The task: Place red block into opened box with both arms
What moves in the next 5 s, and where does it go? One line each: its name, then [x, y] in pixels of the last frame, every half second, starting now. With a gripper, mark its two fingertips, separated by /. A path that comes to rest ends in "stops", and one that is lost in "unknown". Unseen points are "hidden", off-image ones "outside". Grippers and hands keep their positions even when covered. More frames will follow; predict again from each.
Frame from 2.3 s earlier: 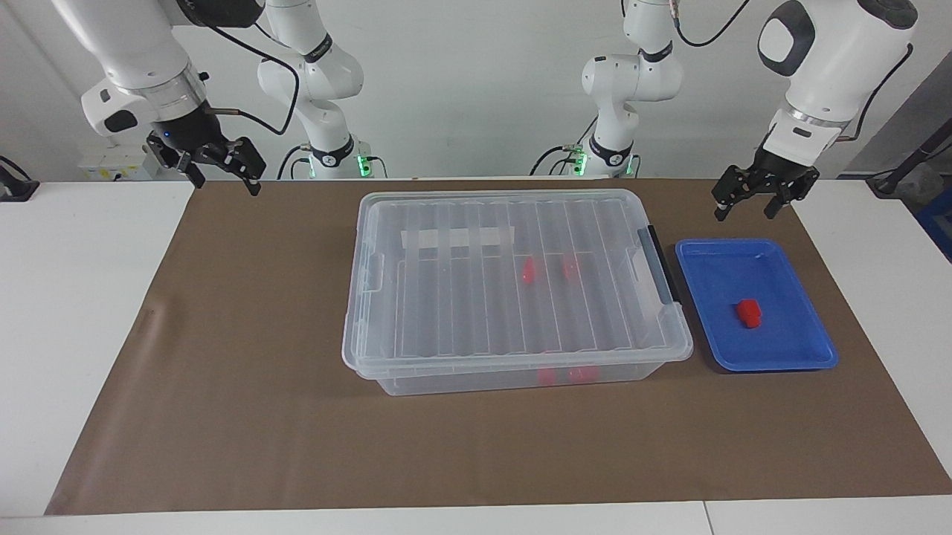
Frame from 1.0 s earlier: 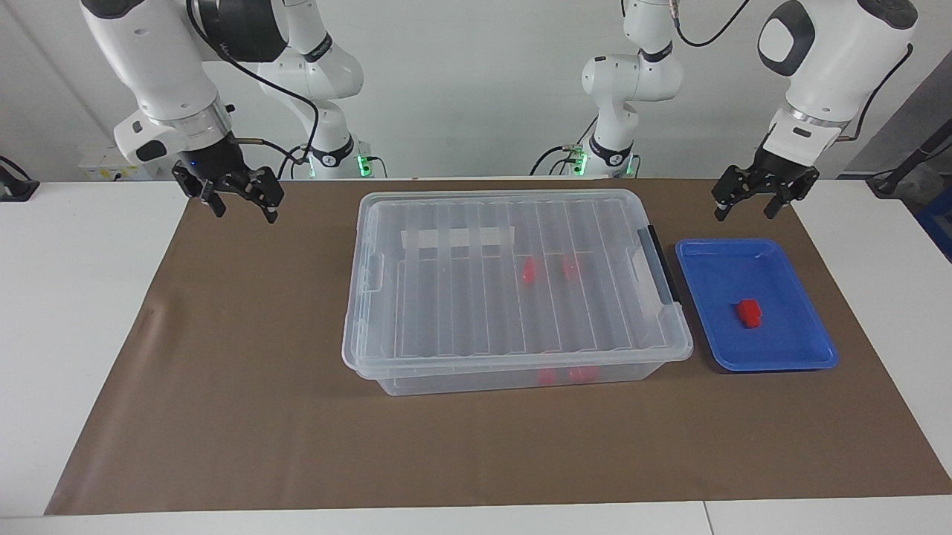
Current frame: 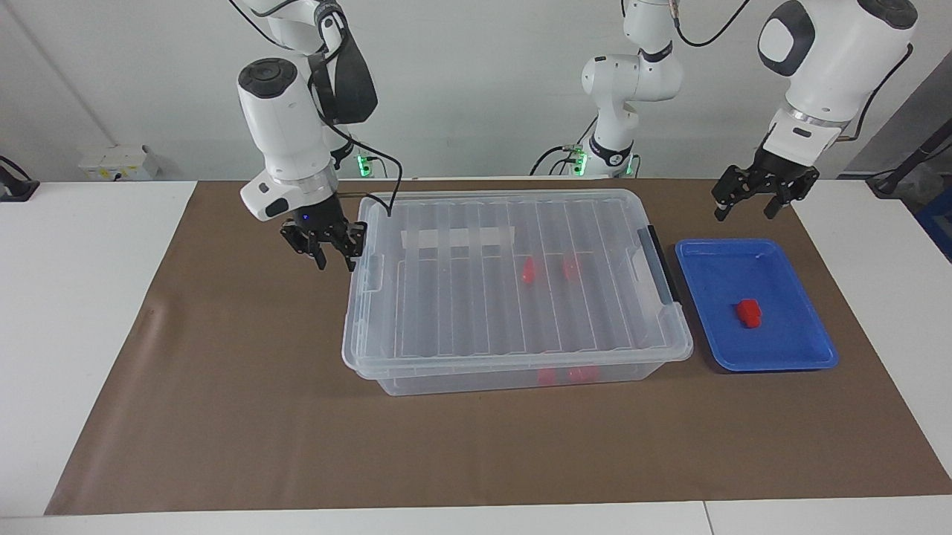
clear plastic box lid: [510, 278] [510, 278] [510, 278] [504, 278] [484, 278] [442, 280] [410, 281] [390, 281] stops
robot's left gripper: [723, 217]/[769, 214] [723, 217]/[769, 214] [723, 217]/[769, 214] [723, 217]/[769, 214] [723, 217]/[769, 214] [723, 217]/[769, 214] [723, 217]/[769, 214] [723, 216]/[768, 214] [753, 225]/[797, 220] [766, 272]/[808, 266] [754, 303]/[796, 299]
robot's right gripper: [323, 266]/[351, 268] [337, 273]/[367, 274] [324, 271]/[367, 274] [313, 272]/[358, 276] [289, 274]/[333, 277] [247, 270]/[291, 276] [214, 270]/[259, 274] [198, 267]/[241, 274] [195, 263]/[240, 268] [213, 232]/[261, 236] [221, 201]/[273, 204]

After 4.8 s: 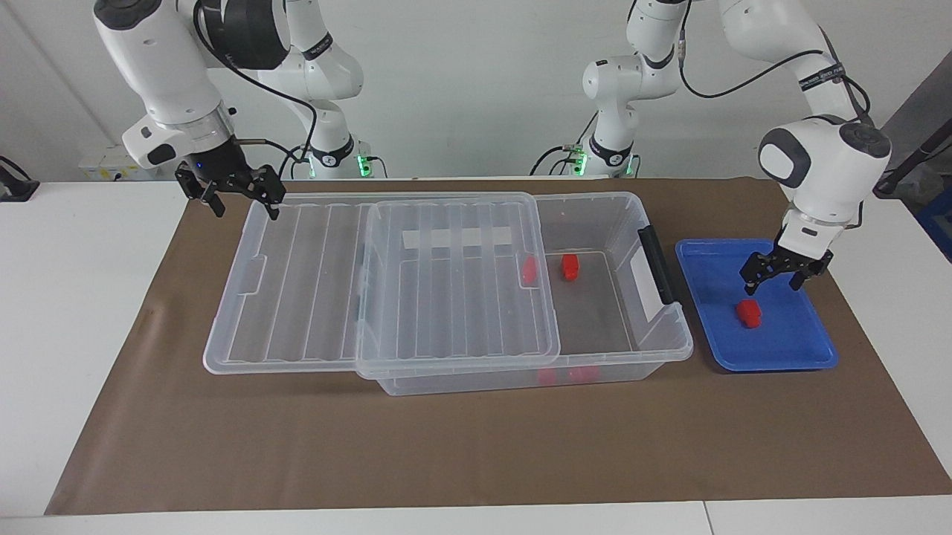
red block: [750, 312] [750, 312] [750, 312] [751, 312] [757, 313] [747, 318] [715, 298] [644, 284] [608, 288] [601, 299] [597, 310]
robot's left gripper: [753, 293]/[795, 288] [756, 310]/[797, 307] [751, 314]/[792, 310] [744, 313]/[784, 310] [753, 316]/[767, 315] [741, 321]/[756, 319] [724, 296]/[739, 293] [627, 282]/[641, 277] [601, 296]/[614, 292] [599, 300]/[613, 296] [589, 315]/[602, 311]
robot's right gripper: [223, 213]/[273, 216] [221, 197]/[275, 199] [218, 192]/[273, 196] [204, 193]/[257, 199] stops

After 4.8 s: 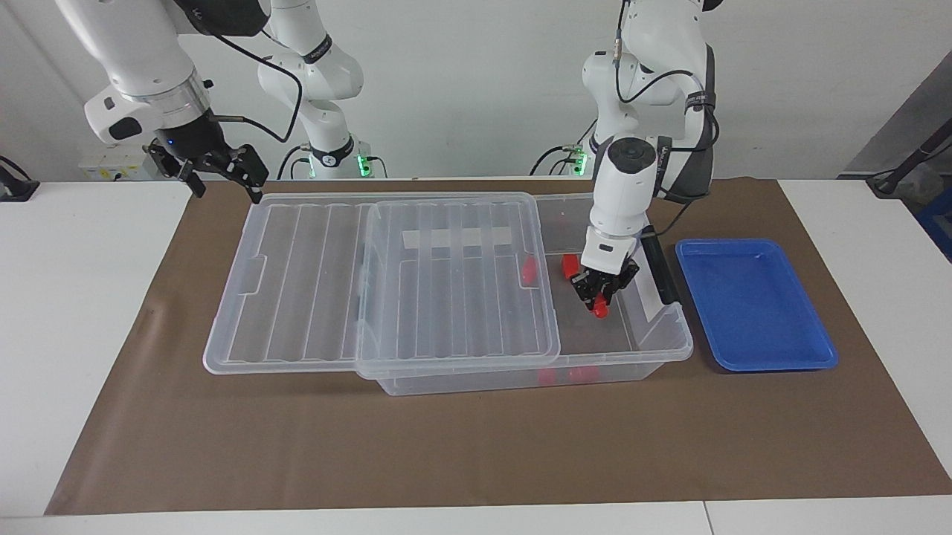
red block: [598, 303] [597, 318] stops
robot's left gripper: [591, 308]/[605, 303] [589, 324]/[603, 320] [592, 329]/[606, 325] [589, 330]/[610, 323] [584, 329]/[620, 317] [589, 315]/[627, 302] [599, 294]/[640, 279] [657, 261]/[701, 250] [745, 234]/[793, 227] [732, 235]/[781, 230] [733, 234]/[782, 229]
robot's right gripper: [203, 193]/[256, 199] [203, 193]/[256, 199] [203, 193]/[256, 199] [203, 193]/[256, 199] [203, 193]/[256, 199] [203, 193]/[256, 199] [203, 193]/[256, 199] [203, 193]/[256, 199] [205, 195]/[253, 201] [200, 234]/[206, 235] [197, 267]/[197, 267]

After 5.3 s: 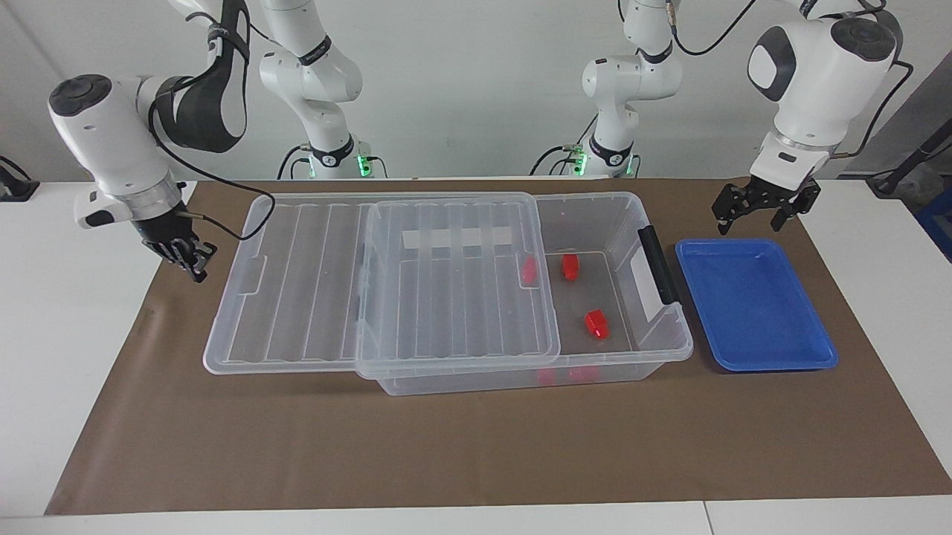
clear plastic box lid: [388, 281] [388, 281] [411, 281] [448, 280] [474, 279] [493, 278] [503, 278] stops
robot's left gripper: [726, 230]/[775, 226] [728, 190]/[777, 185] [719, 191]/[769, 188] stops
robot's right gripper: [200, 278]/[201, 278] [223, 282]/[224, 282] [251, 275]/[252, 275] [293, 269]/[294, 269] [330, 262]/[330, 262] [336, 260]/[337, 260] [344, 258]/[345, 258] [346, 258]/[347, 258] [350, 257]/[350, 257] [326, 257]/[326, 257] [257, 244]/[281, 244]

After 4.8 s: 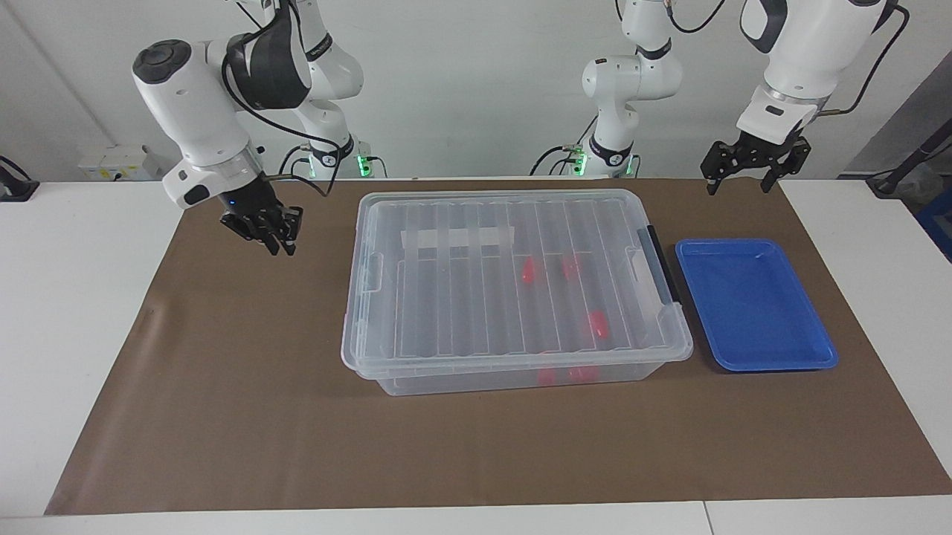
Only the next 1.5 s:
robot's right gripper: [278, 251]/[291, 251] [211, 211]/[263, 215] [207, 190]/[262, 196] [213, 189]/[266, 196]

